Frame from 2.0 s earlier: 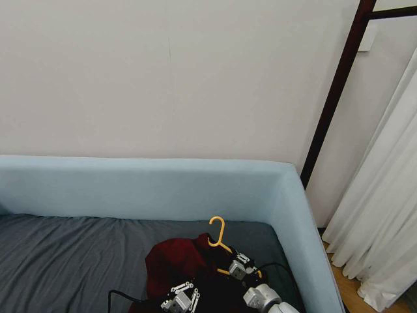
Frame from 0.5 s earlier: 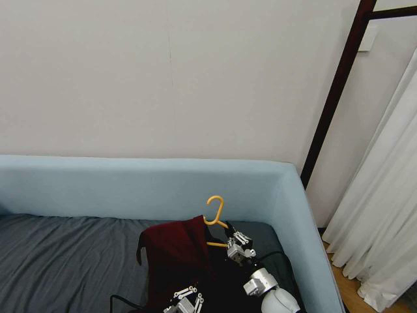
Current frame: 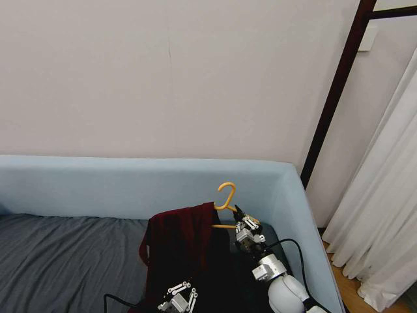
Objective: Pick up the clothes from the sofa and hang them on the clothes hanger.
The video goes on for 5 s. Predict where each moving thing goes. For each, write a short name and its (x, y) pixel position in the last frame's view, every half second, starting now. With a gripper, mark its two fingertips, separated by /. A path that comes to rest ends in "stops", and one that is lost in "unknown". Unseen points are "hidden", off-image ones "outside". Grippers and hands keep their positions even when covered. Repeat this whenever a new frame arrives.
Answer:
dark red shirt: (187, 264) (189, 258) (185, 266) (183, 269) (181, 272) (177, 275) (173, 278) (170, 279) (168, 278) (165, 277) (160, 277)
yellow plastic hanger: (209, 213) (217, 202) (206, 217) (202, 220) (198, 223) (192, 226) (183, 230) (176, 234) (171, 231) (160, 225) (152, 225)
robot's left gripper: (203, 272)/(203, 272) (196, 258)/(204, 266) (158, 239)/(181, 263) (164, 227)/(184, 258) (161, 214)/(175, 245) (146, 223)/(154, 248) (136, 228)/(148, 249) (146, 237)/(155, 251) (149, 243)/(151, 246) (144, 243)/(144, 243) (133, 243)/(133, 243)
robot's right gripper: (235, 208)/(234, 209) (242, 199)/(241, 200) (230, 210)/(229, 211) (229, 216)/(228, 217) (230, 216)/(229, 217) (218, 214)/(217, 215) (203, 216)/(203, 217) (198, 219)/(197, 220) (197, 220)/(196, 222) (200, 214)/(193, 223) (221, 236)/(204, 249)

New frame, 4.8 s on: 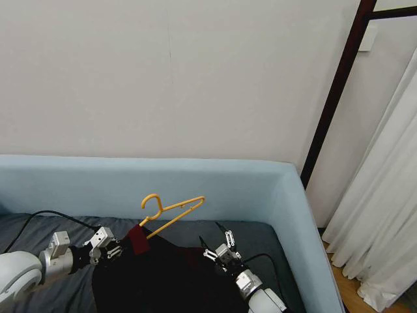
dark red shirt: (162, 276) (158, 277) (157, 277) (158, 276) (159, 275) (160, 275) (159, 275) (160, 275) (182, 269) (183, 263) (184, 258)
yellow plastic hanger: (152, 224) (150, 226) (150, 226) (151, 224) (153, 221) (154, 221) (152, 222) (151, 222) (165, 220) (166, 224) (168, 228)
robot's left gripper: (135, 241)/(135, 242) (133, 243)/(133, 243) (132, 241)/(133, 241) (134, 240)/(134, 240) (135, 236)/(135, 236) (137, 235)/(137, 236) (136, 237)/(136, 238) (135, 237)/(135, 237) (145, 236)/(146, 236) (145, 245)/(145, 246) (146, 243)/(146, 243)
robot's right gripper: (214, 222)/(200, 235) (207, 250)/(190, 263) (198, 264)/(186, 273) (193, 267)/(190, 270) (193, 269)/(193, 269) (195, 267)/(191, 270) (193, 269)/(190, 272) (193, 264)/(193, 264) (222, 228)/(221, 228) (238, 210)/(238, 210) (239, 186)/(239, 186)

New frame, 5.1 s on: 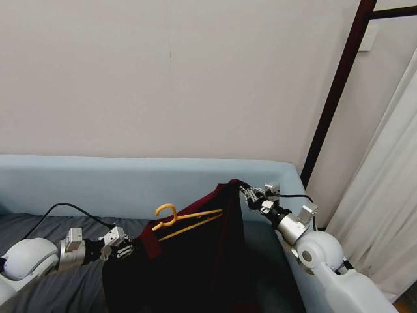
dark red shirt: (184, 257) (186, 252) (192, 251) (191, 250) (188, 252) (187, 258) (185, 263) (188, 267) (198, 270) (208, 273) (208, 273)
yellow plastic hanger: (168, 229) (171, 215) (183, 208) (184, 209) (184, 212) (182, 218) (179, 225) (181, 230) (189, 234) (197, 239) (197, 237)
robot's left gripper: (146, 242)/(147, 242) (152, 231)/(152, 231) (160, 226)/(160, 227) (163, 229)/(163, 229) (161, 225)/(161, 226) (147, 219)/(148, 219) (145, 234)/(145, 234) (158, 242)/(158, 242) (167, 241)/(167, 242) (175, 241)/(175, 242) (171, 235)/(171, 241)
robot's right gripper: (236, 181)/(236, 181) (223, 180)/(222, 180) (202, 214)/(202, 214) (186, 235)/(185, 235) (189, 246)/(185, 253) (230, 211)/(219, 231) (242, 194)/(228, 216) (231, 216)/(224, 243) (231, 233)/(227, 254) (226, 245)/(225, 250) (226, 244)/(226, 246)

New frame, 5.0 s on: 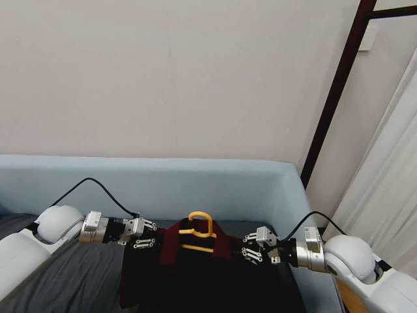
dark red shirt: (208, 273) (208, 267) (207, 258) (221, 257) (221, 257) (219, 257) (219, 257) (224, 250) (229, 239) (263, 217) (315, 187)
yellow plastic hanger: (197, 237) (198, 231) (205, 215) (216, 208) (217, 209) (215, 209) (216, 209) (223, 199) (231, 182) (274, 151) (339, 112)
robot's left gripper: (171, 235)/(171, 241) (158, 201)/(159, 223) (159, 188)/(167, 220) (168, 211)/(192, 231) (167, 218)/(191, 234) (178, 218)/(192, 227) (187, 221)/(187, 221) (201, 229)/(201, 229) (184, 217)/(187, 219) (164, 199)/(184, 209) (150, 208)/(179, 218)
robot's right gripper: (226, 244)/(226, 246) (227, 242)/(227, 244) (231, 227)/(230, 229) (244, 220)/(243, 222) (244, 221)/(243, 223) (242, 223)/(241, 225) (242, 221)/(241, 223) (245, 212)/(244, 214) (253, 195)/(252, 196) (288, 166)/(286, 167) (348, 134)/(346, 134)

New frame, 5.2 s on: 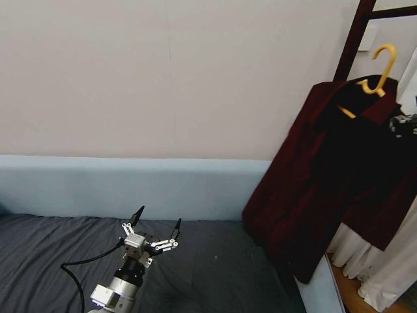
dark red shirt: (336, 175) (354, 165) (356, 158) (353, 130) (351, 117) (348, 111) (345, 115) (346, 119) (348, 121) (350, 122) (352, 121)
yellow plastic hanger: (365, 96) (411, 92) (396, 85) (382, 58) (379, 45) (380, 38) (382, 38) (383, 42) (381, 46) (379, 47) (377, 48)
robot's left gripper: (148, 207)/(177, 216) (147, 206)/(176, 215) (143, 207)/(172, 215) (141, 207)/(170, 215) (138, 209)/(167, 216) (139, 210)/(168, 217) (138, 209)/(167, 216) (138, 210)/(167, 216) (138, 211)/(167, 217) (138, 210)/(167, 216) (138, 214)/(167, 217)
robot's right gripper: (384, 117)/(381, 117) outside (410, 106)/(408, 106) (394, 73)/(392, 74) (393, 50)/(390, 51) (383, 51)/(380, 52) (383, 53)/(380, 53) (380, 67)/(380, 67) (379, 60)/(367, 60) (363, 67)/(331, 69) (299, 122)/(274, 127)

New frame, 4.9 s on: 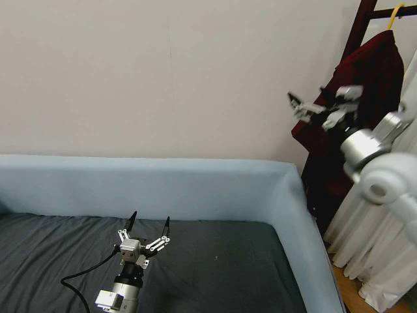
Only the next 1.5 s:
robot's left gripper: (137, 213)/(166, 217) (131, 234)/(160, 230) (118, 266)/(151, 258) (111, 262)/(145, 253)
robot's right gripper: (318, 92)/(289, 96) (282, 184)/(258, 189) (319, 225)/(286, 227) (328, 228)/(295, 230)

